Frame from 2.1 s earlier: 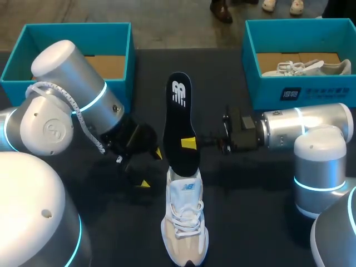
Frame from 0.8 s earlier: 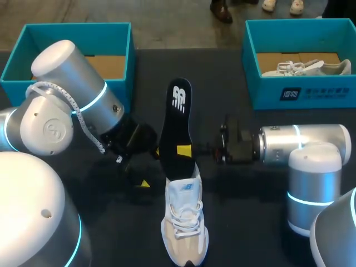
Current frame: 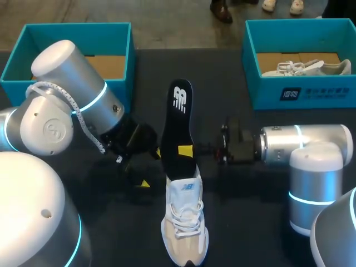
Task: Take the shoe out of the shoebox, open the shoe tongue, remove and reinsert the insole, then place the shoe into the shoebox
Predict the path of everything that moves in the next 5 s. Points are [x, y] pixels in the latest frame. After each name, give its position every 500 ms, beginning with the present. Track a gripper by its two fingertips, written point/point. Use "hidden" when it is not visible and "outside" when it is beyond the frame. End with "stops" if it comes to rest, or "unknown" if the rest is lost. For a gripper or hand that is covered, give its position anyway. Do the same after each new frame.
black insole: [179, 135] [182, 134] [182, 135] [182, 138] [181, 141] [182, 144] [182, 147] [182, 151] [182, 156] [182, 161] [182, 166]
robot's right gripper: [178, 150]/[178, 150] [182, 148]/[183, 148] [181, 150]/[181, 149] [182, 154]/[182, 154] [181, 155]/[181, 155] [181, 158]/[182, 157] [182, 161]/[182, 161] [182, 165]/[182, 164] [183, 171]/[183, 171] [184, 176]/[184, 176] [185, 184]/[185, 184]

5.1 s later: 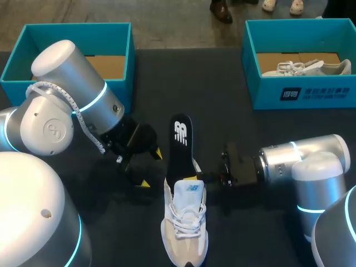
black insole: [182, 167] [182, 166] [181, 165] [181, 166] [181, 166] [181, 166] [182, 171] [183, 179] [182, 177] [182, 178] [182, 184]
robot's right gripper: [184, 184]/[184, 184] [183, 182]/[183, 181] [182, 180]/[182, 178] [179, 175]/[180, 172] [177, 171]/[178, 168] [175, 167]/[176, 167] [178, 173]/[178, 172] [179, 182]/[179, 182] [176, 178]/[177, 176] [175, 172]/[175, 169] [174, 173]/[174, 173]

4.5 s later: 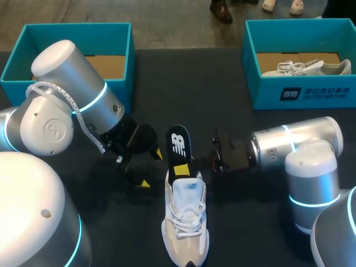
black insole: [182, 178] [182, 184] [183, 190] [183, 191] [183, 193] [183, 199] [184, 201] [184, 203] [185, 208] stops
robot's right gripper: [175, 172]/[175, 169] [174, 173]/[174, 173] [176, 183]/[176, 183] [175, 177]/[175, 173] [175, 171]/[175, 170] [173, 182]/[174, 182] [173, 182]/[174, 179] [172, 173]/[173, 172] [173, 182]/[173, 182] [173, 177]/[174, 173] [175, 174]/[175, 174]

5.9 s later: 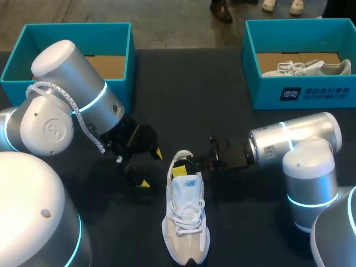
robot's left gripper: [158, 160]/[148, 185] [158, 160]/[148, 185] [158, 160]/[148, 185] [158, 160]/[148, 185] [158, 160]/[148, 185] [158, 160]/[147, 185] [146, 159]/[137, 185] [129, 150]/[116, 176] [126, 149]/[109, 174] [121, 147]/[97, 168] [117, 147]/[94, 168]
robot's right gripper: [172, 173]/[174, 167] [175, 173]/[176, 167] [177, 171]/[179, 162] [182, 161]/[188, 150] [196, 157]/[198, 155] [199, 158]/[199, 158] [192, 155]/[192, 155] [181, 157]/[181, 157] [178, 161]/[178, 161] [175, 168]/[175, 168] [175, 166]/[175, 166]

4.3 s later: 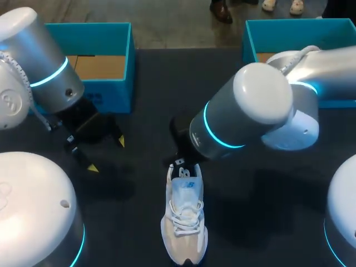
robot's right gripper: [175, 165]/[175, 165] [176, 167]/[176, 167] [174, 166]/[174, 166] [178, 168]/[178, 168] [182, 171]/[182, 171] [186, 165]/[186, 165] [188, 168]/[188, 168] [185, 173]/[185, 173] [186, 173]/[186, 173] [189, 182]/[189, 182] [182, 181]/[182, 181]

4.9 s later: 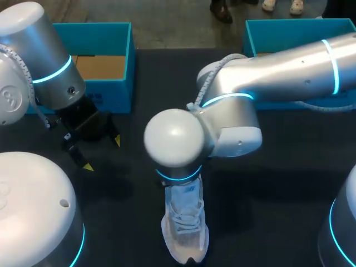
robot's right gripper: [182, 182]/[182, 182] [187, 173]/[187, 173] [192, 176]/[192, 176] [184, 183]/[184, 183] [174, 187]/[193, 184] [168, 185]/[198, 181] [167, 190]/[198, 184] [162, 200]/[195, 191] [171, 196]/[187, 191] [180, 189]/[187, 188] [182, 188]/[189, 187]

